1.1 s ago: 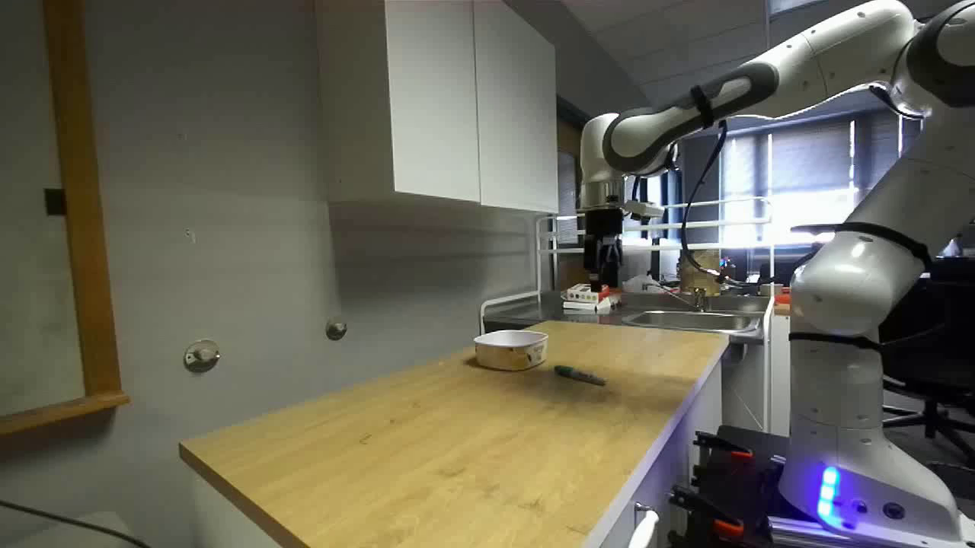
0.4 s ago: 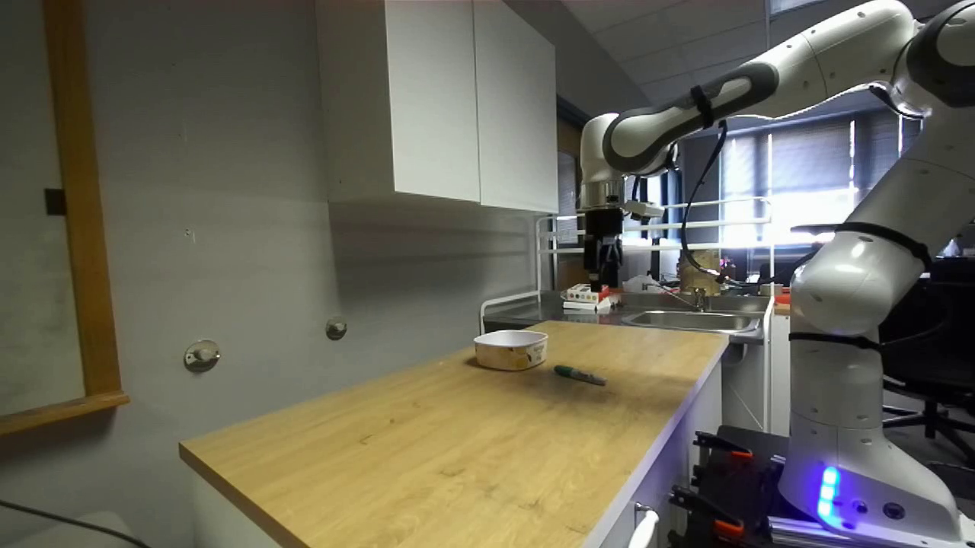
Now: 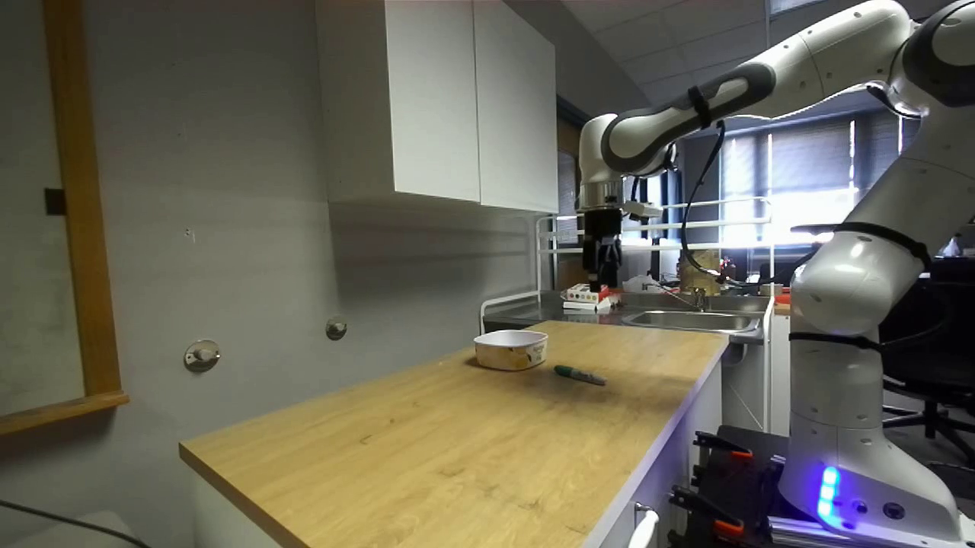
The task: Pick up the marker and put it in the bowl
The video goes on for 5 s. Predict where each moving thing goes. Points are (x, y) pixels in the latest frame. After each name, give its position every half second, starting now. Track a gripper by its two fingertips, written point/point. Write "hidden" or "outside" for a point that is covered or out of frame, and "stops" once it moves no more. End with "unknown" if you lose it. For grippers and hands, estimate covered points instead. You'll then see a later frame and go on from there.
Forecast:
green marker: (579, 376) (579, 376) (579, 376) (579, 376) (579, 376) (579, 376) (582, 374) (585, 373) (587, 369) (583, 352) (559, 314)
gripper: (611, 287)/(595, 292) (597, 295)/(580, 300) (585, 323)/(568, 331) (583, 346)/(565, 354) (577, 350)/(558, 356) (582, 359)/(564, 366) (584, 365)/(565, 372) (588, 372)/(575, 378) (588, 372)/(584, 374) (585, 360)/(582, 362) (560, 314)/(557, 316)

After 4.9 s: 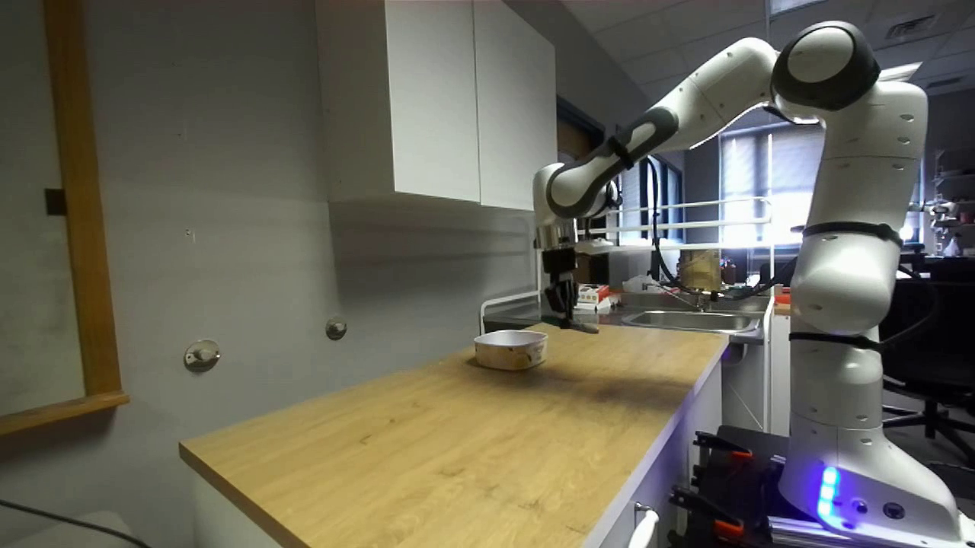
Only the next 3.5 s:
green marker: (570, 324) (530, 288) (504, 274) (501, 286) (503, 306) (506, 318) hidden hidden
gripper: (569, 328)/(566, 329) (528, 284)/(525, 286) (503, 275)/(499, 277) (502, 287)/(498, 289) (503, 307)/(499, 310) (508, 318)/(504, 320) (512, 315)/(500, 322) (512, 306)/(494, 316)

